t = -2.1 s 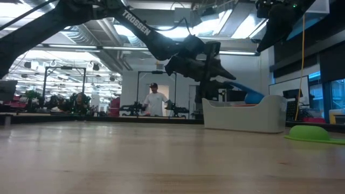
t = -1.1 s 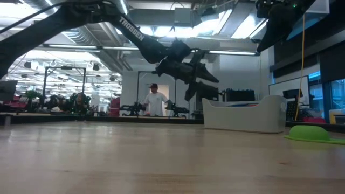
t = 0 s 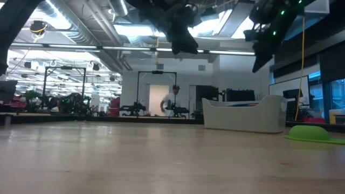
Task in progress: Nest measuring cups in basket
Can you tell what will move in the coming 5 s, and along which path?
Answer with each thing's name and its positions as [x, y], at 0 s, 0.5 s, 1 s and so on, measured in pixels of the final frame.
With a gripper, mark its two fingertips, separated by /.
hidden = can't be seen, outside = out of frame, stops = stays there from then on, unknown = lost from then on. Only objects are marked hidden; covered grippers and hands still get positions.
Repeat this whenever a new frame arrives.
robot's right gripper: [254, 73]/[254, 72] [261, 94]/[262, 93] [267, 107]/[269, 107] [261, 113]/[263, 113] [264, 113]/[267, 113] [265, 118]/[267, 118] [265, 118]/[268, 118] [267, 118]/[270, 118] [267, 119]/[270, 119] stops

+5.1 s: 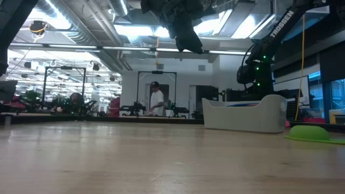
red measuring cup: [278, 123] [277, 118] hidden [237, 90] [223, 85] [215, 80] [207, 76] [201, 72] [197, 71] stops
robot's left gripper: [201, 53]/[201, 48] [201, 53]/[201, 48] [208, 48]/[207, 43] [203, 55]/[207, 53] [204, 53]/[209, 50] [204, 53]/[209, 50] [202, 54]/[208, 50] [200, 56]/[206, 52] [199, 56]/[204, 54] [200, 56]/[200, 55] [200, 55]/[200, 55]
robot's right gripper: [269, 119]/[270, 119] [266, 113]/[267, 113] [250, 98]/[251, 98] [233, 87]/[234, 88] [216, 80]/[216, 81] [208, 76]/[209, 76] [203, 72]/[204, 73] [197, 68]/[198, 69] stops

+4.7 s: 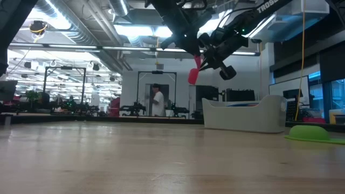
red measuring cup: [194, 71] [196, 71] [199, 71] [210, 71] [219, 57] [232, 56] [249, 72] [255, 83] [254, 89] [256, 88] [250, 89]
robot's left gripper: [200, 56]/[200, 55] [200, 55]/[201, 55] [200, 56]/[200, 55] [205, 54]/[205, 54] [213, 37]/[213, 37] [210, 34]/[210, 34] [231, 52]/[231, 51] [235, 73]/[235, 73] [233, 73]/[233, 73] [235, 73]/[235, 72] [232, 74]/[232, 73]
robot's right gripper: [197, 69]/[198, 70] [196, 67]/[199, 71] [202, 67]/[205, 72] [222, 69]/[224, 73] [235, 43]/[234, 48] [257, 30]/[256, 35] [265, 49]/[264, 52] [264, 52]/[263, 56] stops

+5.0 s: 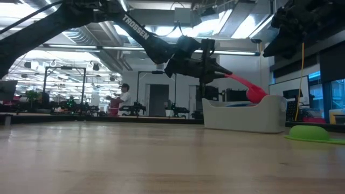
red measuring cup: [250, 89] [251, 89] [249, 94] [245, 107] stops
robot's left gripper: [232, 74]/[232, 73] [234, 75]/[234, 72] [233, 78]/[234, 70] [223, 82]/[224, 75] [216, 83]/[217, 77] [210, 76]/[210, 72] [189, 71]/[189, 69] [184, 72]/[183, 70] [185, 72]/[184, 70] [187, 71]/[186, 68] [189, 70]/[188, 67]
robot's right gripper: [264, 53]/[263, 56] [264, 53]/[263, 56] [264, 53]/[263, 56] [264, 53]/[263, 56] [270, 50]/[268, 55] [274, 47]/[273, 53] [285, 52]/[285, 58] [297, 69]/[298, 77] [285, 21]/[281, 33] outside outside

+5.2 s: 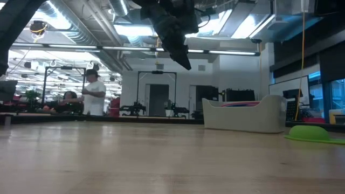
robot's left gripper: [189, 69]/[188, 66] [189, 69]/[188, 66] [190, 69]/[188, 66] [192, 68]/[190, 66] [185, 73]/[184, 71] [178, 64]/[176, 60] [145, 46]/[143, 42] [113, 50]/[112, 45] stops
robot's right gripper: outside outside outside outside [297, 44]/[296, 56] [273, 75]/[273, 80] [275, 74]/[275, 80] [267, 67]/[267, 74] [267, 67]/[267, 74] [270, 70]/[270, 76] [278, 70]/[278, 79]

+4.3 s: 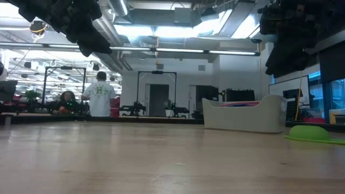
green measuring cup: [316, 135] [316, 135] [316, 135] [316, 135] [316, 135] [313, 135] [308, 135] [301, 135] [300, 135] [296, 135] [295, 135]
robot's right gripper: [267, 67]/[267, 74] [273, 71]/[273, 77] [284, 69]/[284, 86] [303, 93]/[306, 110] [309, 121]/[313, 131] [306, 132]/[311, 138] [302, 131]/[305, 136] [293, 127]/[295, 133] [291, 127]/[293, 133] [265, 112]/[268, 122] [276, 92]/[273, 105]

